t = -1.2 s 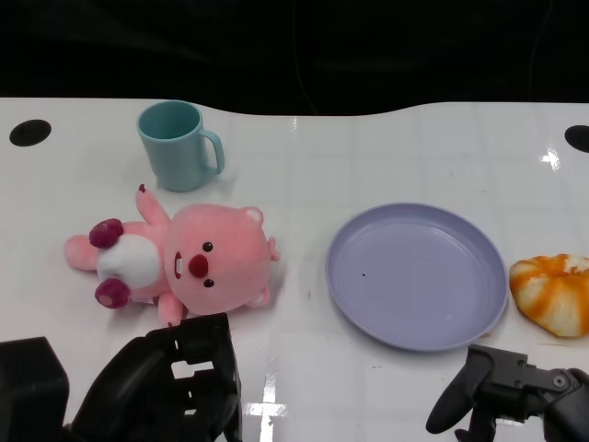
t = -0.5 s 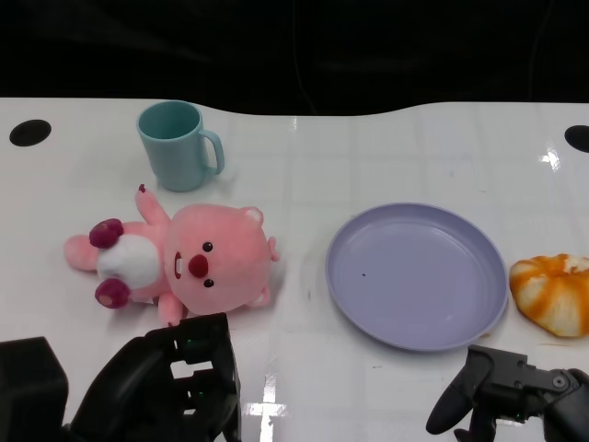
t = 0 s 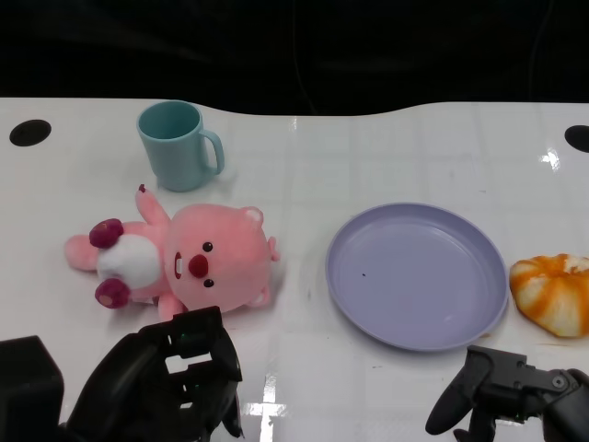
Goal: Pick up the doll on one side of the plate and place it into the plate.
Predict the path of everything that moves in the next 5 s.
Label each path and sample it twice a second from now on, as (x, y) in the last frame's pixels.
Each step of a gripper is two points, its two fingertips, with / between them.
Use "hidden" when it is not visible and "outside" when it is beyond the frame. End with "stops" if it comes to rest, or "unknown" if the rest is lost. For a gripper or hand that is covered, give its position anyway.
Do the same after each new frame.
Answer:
pink plush doll: (179, 259) (179, 259) (179, 259) (179, 259) (179, 259) (179, 257) (178, 251) (181, 250) (184, 255) (199, 246) (257, 226)
left gripper: (241, 436)/(239, 378) (238, 362)/(251, 288) (210, 310)/(216, 199) (176, 290)/(187, 171) (152, 283)/(169, 172) (147, 288)/(163, 197) (146, 288)/(159, 222) (149, 286)/(161, 230) (152, 291)/(163, 231) (168, 284)/(178, 217) (228, 263)/(239, 192)

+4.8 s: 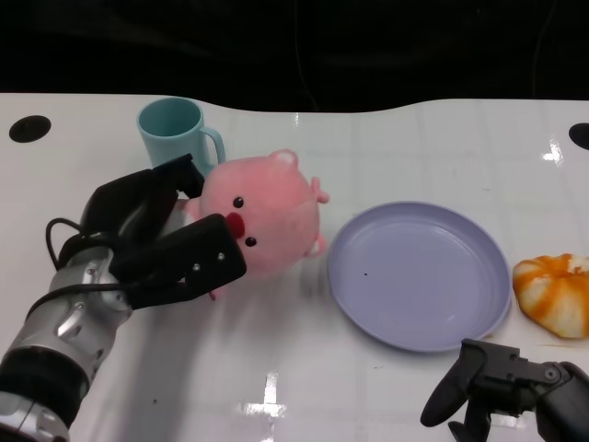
pink plush doll: (219, 227) (315, 223) (374, 219) (401, 242) (404, 261) stops
left gripper: (190, 267)/(200, 195) (283, 257)/(297, 186) (340, 250)/(354, 183) (361, 255)/(385, 183) (365, 256)/(395, 164) (375, 246)/(396, 130) (361, 245)/(373, 150) (314, 250)/(341, 207) (275, 367)/(285, 308) (272, 429)/(273, 356) (254, 440)/(252, 369)
right gripper: (451, 424)/(424, 423) (444, 436)/(417, 434) (434, 437)/(406, 436) (430, 437)/(402, 436) (432, 435)/(404, 434) (438, 434)/(411, 433) (444, 435)/(418, 434) (447, 435)/(421, 435) (447, 436)/(421, 436) (448, 437)/(422, 436) (452, 440)/(426, 438)

